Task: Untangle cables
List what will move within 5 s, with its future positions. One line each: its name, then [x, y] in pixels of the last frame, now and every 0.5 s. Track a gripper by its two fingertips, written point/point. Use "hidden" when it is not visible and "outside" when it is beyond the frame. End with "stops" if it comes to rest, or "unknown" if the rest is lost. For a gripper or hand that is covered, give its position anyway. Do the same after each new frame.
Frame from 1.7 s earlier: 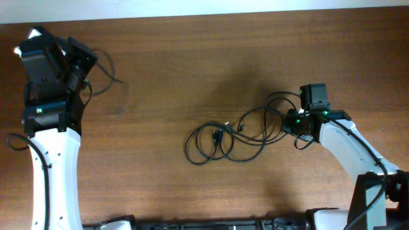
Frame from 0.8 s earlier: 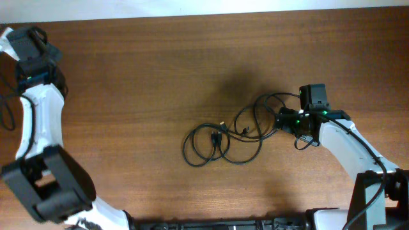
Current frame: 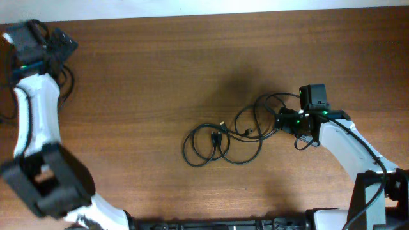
long black cable with silver plug: [229, 138] [229, 138] [229, 138] [229, 138] [229, 138] [230, 133] [230, 121] [230, 115] stops
black cable with gold plugs: [236, 133] [236, 133] [236, 133] [236, 133] [236, 133] [233, 129] [232, 123] stops
robot's left gripper: [45, 60]/[66, 37] [104, 70]/[128, 53] [155, 104]/[185, 98] [160, 114]/[192, 105] [166, 100]/[198, 92] [167, 99]/[199, 92] [179, 97]/[211, 98] [206, 97]/[231, 110] [189, 100]/[216, 104] [216, 102]/[234, 113] [223, 86]/[240, 107]
robot's right gripper: [278, 122]/[304, 134] [278, 122]/[304, 134] [277, 122]/[304, 134] [272, 113]/[297, 124] [271, 109]/[285, 117] [261, 109]/[261, 109] [244, 63]/[244, 63] stops

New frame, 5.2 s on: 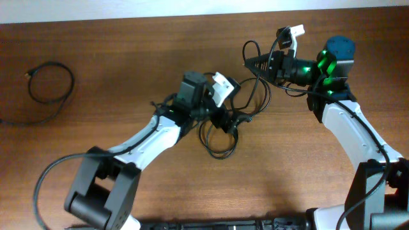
long black cable with silver plug: [231, 116] [223, 114] [214, 112] [195, 93] [184, 83] [182, 83] [190, 81] [189, 85] [190, 88] [192, 88] [195, 87]
black cable with gold plugs: [234, 120] [234, 118] [234, 116] [224, 109] [204, 114] [200, 112] [205, 114] [216, 120] [219, 122] [221, 123] [224, 124]
robot's left gripper: [232, 95]/[248, 116] [244, 107]/[244, 107] [213, 98]/[213, 98] [196, 64]/[196, 64] [173, 40]/[173, 40] [170, 39]/[170, 39] [175, 32]/[175, 32] [169, 29]/[169, 29] [170, 31]/[170, 31] [173, 32]/[173, 32] [177, 33]/[177, 33]
robot's right gripper: [246, 64]/[246, 64] [246, 64]/[246, 64] [256, 61]/[258, 68] [235, 98]/[259, 102] [206, 117]/[230, 110] [182, 102]/[206, 100] [213, 113]/[237, 120] [273, 108]/[296, 120] [232, 93]/[257, 94] [211, 88]/[226, 98] [214, 88]/[218, 92]

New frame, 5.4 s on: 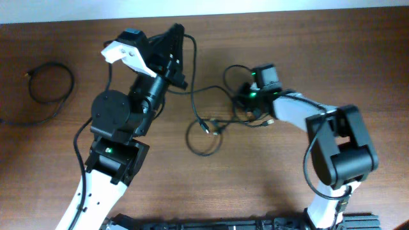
long black cable with silver plug: [197, 86] [165, 74] [108, 71] [99, 70] [102, 69] [105, 69] [107, 68] [110, 66] [112, 64] [112, 54] [115, 57]
black cable with gold plugs: [227, 125] [273, 131] [280, 133] stops
robot's left gripper: [179, 32]/[179, 32] outside [105, 3]/[105, 3] outside outside [120, 16]/[121, 16] [133, 46]/[154, 34] [120, 32]/[144, 28] [115, 21]/[143, 23] [124, 36]/[143, 37] [128, 41]/[128, 41]
robot's right gripper: [233, 100]/[233, 100] [285, 107]/[285, 108] [281, 104]/[287, 109] [276, 95]/[294, 111] stops

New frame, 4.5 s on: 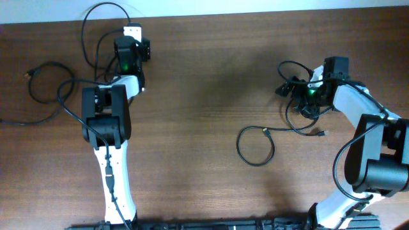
long black cable with silver plug: [112, 54] [115, 57] [115, 59] [115, 59] [118, 60] [111, 63] [104, 64] [108, 58] [112, 60] [116, 66] [123, 71]
robot's left gripper: [124, 36]/[143, 37] [128, 41]/[128, 41] [125, 60]/[126, 60] [117, 75]/[135, 67] [125, 75]/[125, 75] [115, 53]/[115, 53] [103, 44]/[103, 44] [100, 24]/[100, 24] [111, 41]/[111, 41] [134, 66]/[145, 67] [127, 36]/[159, 43]

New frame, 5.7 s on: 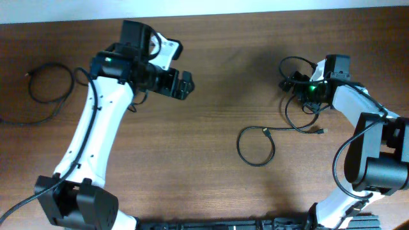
black cable with gold plugs: [280, 132] [275, 145] [250, 149] [220, 149] [208, 149] [208, 149] [208, 149] [208, 149] [205, 136] [200, 122] [194, 112]
robot's left gripper: [167, 79]/[194, 87] [176, 81]/[204, 92] [142, 79]/[175, 81] [108, 90]/[138, 79] [161, 106]/[190, 104] [195, 121]/[220, 135] [222, 147]/[233, 167] [229, 155]/[229, 155] [217, 135]/[217, 135] [193, 109]/[193, 109] [185, 106]/[185, 106]
robot's right gripper: [280, 88]/[299, 102] [279, 113]/[279, 113] [239, 111]/[239, 111] [199, 123]/[217, 118] [271, 103]/[298, 109] [280, 104]/[307, 113] [280, 104]/[307, 113] [284, 106]/[311, 114] stops

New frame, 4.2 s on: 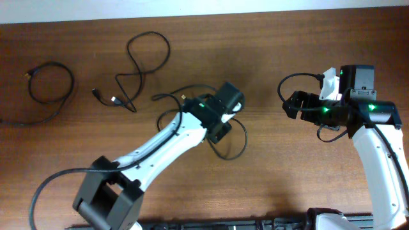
black cable with gold plugs: [203, 128] [197, 118] [192, 107] [199, 95] [201, 94] [196, 92] [190, 89] [194, 88] [198, 83] [193, 82] [185, 85]
robot's left gripper: [213, 123]/[213, 123] [184, 105]/[184, 105] [192, 109]/[192, 109] [185, 91]/[185, 91] [182, 104]/[182, 104] [189, 114]/[193, 113] [189, 113]/[209, 111] [189, 83]/[209, 83] [186, 79]/[213, 80] [191, 78]/[200, 78] [199, 86]/[199, 86]

